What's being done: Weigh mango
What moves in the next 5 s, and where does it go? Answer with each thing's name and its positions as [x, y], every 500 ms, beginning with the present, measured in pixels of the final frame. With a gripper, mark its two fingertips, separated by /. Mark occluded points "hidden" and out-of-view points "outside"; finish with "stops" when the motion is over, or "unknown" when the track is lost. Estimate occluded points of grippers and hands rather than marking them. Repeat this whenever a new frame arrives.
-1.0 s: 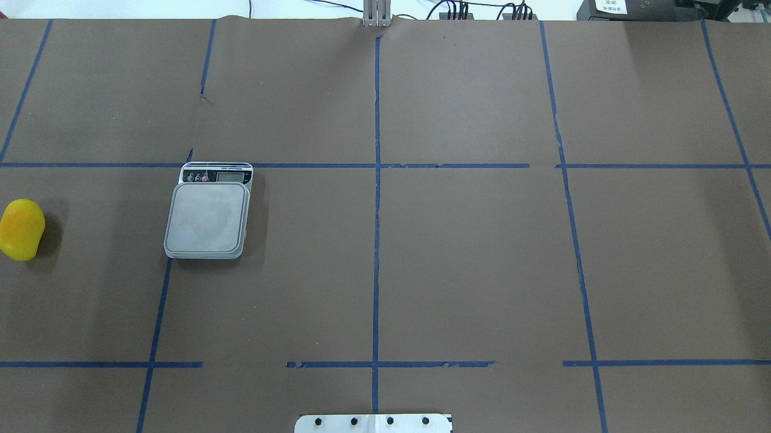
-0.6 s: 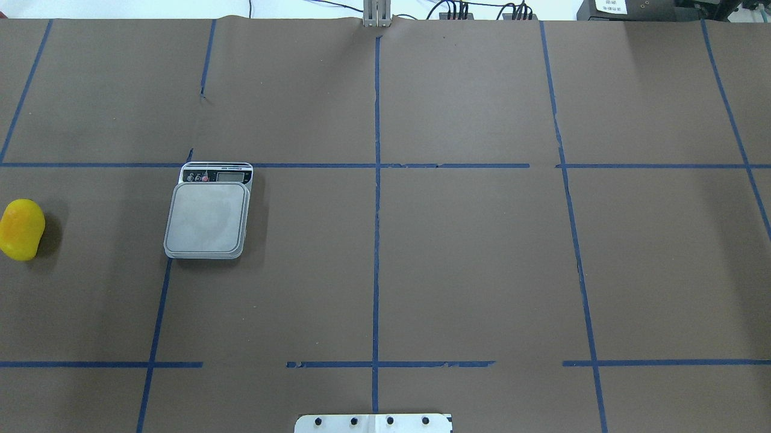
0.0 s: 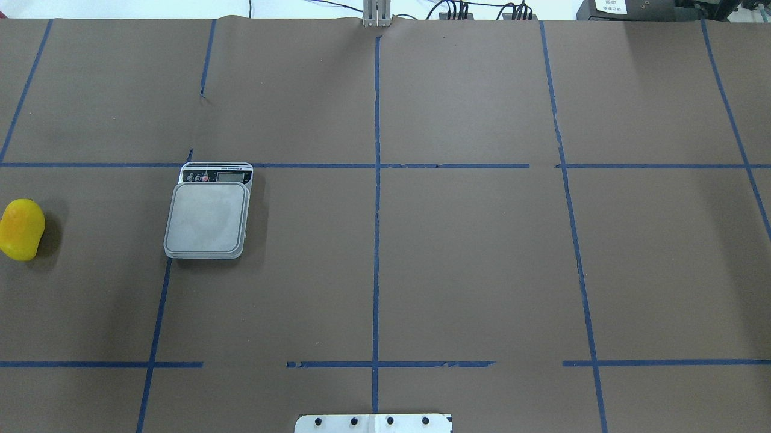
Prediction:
yellow mango: [22, 230] [22, 230] [22, 230] [22, 230] [26, 231] [32, 227] [47, 206] [130, 175] [195, 199] [217, 215] [217, 215]
black gripper: outside outside [30, 220]/[0, 220] [43, 225]/[1, 225] [49, 230]/[5, 228] [53, 228]/[11, 226] [67, 208]/[25, 204] [150, 172]/[110, 172] [214, 197]/[177, 197] [232, 213]/[195, 213] [210, 187]/[164, 189]

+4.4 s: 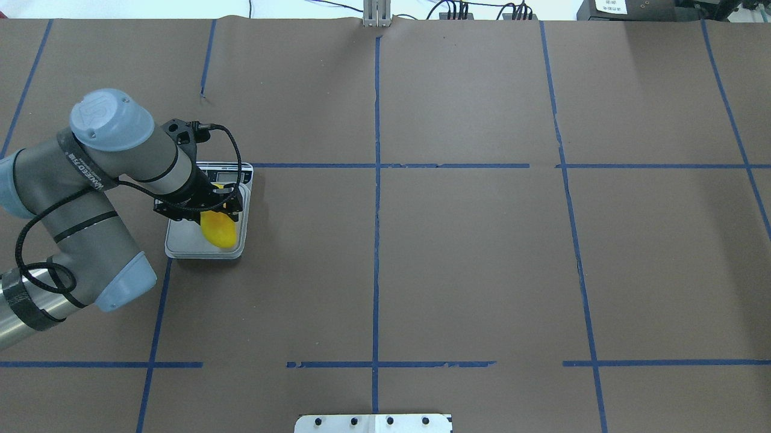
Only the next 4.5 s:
black gripper: [235, 216]/[199, 216] [213, 191]/[169, 192] [191, 165]/[139, 168] [116, 140]/[67, 140] [24, 135]/[0, 135] outside outside outside outside outside

